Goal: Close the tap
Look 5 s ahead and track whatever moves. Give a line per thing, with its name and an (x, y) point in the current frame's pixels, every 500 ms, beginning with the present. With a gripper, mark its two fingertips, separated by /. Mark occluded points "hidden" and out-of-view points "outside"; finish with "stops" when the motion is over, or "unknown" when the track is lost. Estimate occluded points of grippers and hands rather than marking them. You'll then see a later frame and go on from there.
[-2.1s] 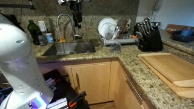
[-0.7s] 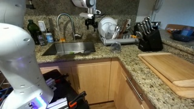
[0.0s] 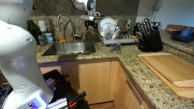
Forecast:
gripper: (94, 32)/(88, 30) (91, 35)/(85, 34) (92, 36)/(85, 35) (93, 34)/(87, 34) (92, 32)/(86, 32) (92, 36)/(86, 35) (90, 33)/(84, 32) (87, 31)/(81, 29) (87, 32)/(82, 30) (88, 32)/(82, 31) (91, 32)/(85, 32)

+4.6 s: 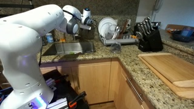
gripper: (88, 32)/(82, 31) (91, 32)/(85, 32) (89, 32)/(83, 31) (86, 31)/(81, 29) (88, 33)/(82, 31) (90, 32)/(84, 32) (93, 30)/(87, 30) (89, 32)/(83, 31) (89, 33)/(83, 33) (89, 33)/(83, 32) (88, 31)/(83, 30)

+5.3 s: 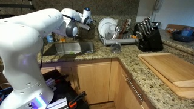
gripper: (88, 32)/(83, 29) (87, 32)/(82, 29) (88, 33)/(82, 32) (88, 34)/(82, 33) (88, 35)/(82, 34) (89, 36)/(83, 35) (90, 34)/(84, 33) (89, 32)/(83, 31) (86, 29)/(80, 27) (86, 34)/(80, 33) (88, 34)/(82, 34)

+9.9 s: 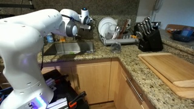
gripper: (90, 32)/(84, 31) (88, 30)/(82, 29) (89, 35)/(84, 34) (89, 35)/(84, 34) (89, 28)/(83, 27) (85, 28)/(79, 26) (87, 32)/(81, 30) (88, 30)/(83, 30) (88, 33)/(83, 33) (89, 34)/(84, 34) (90, 34)/(85, 32)

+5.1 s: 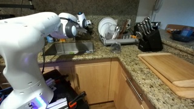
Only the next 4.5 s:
gripper: (90, 34)/(86, 33) (91, 34)/(86, 33) (91, 34)/(86, 33) (91, 34)/(86, 33) (87, 36)/(82, 35) (87, 36)/(82, 35) (87, 35)/(82, 34) (87, 34)/(82, 34) (87, 32)/(82, 33) (87, 31)/(82, 33)

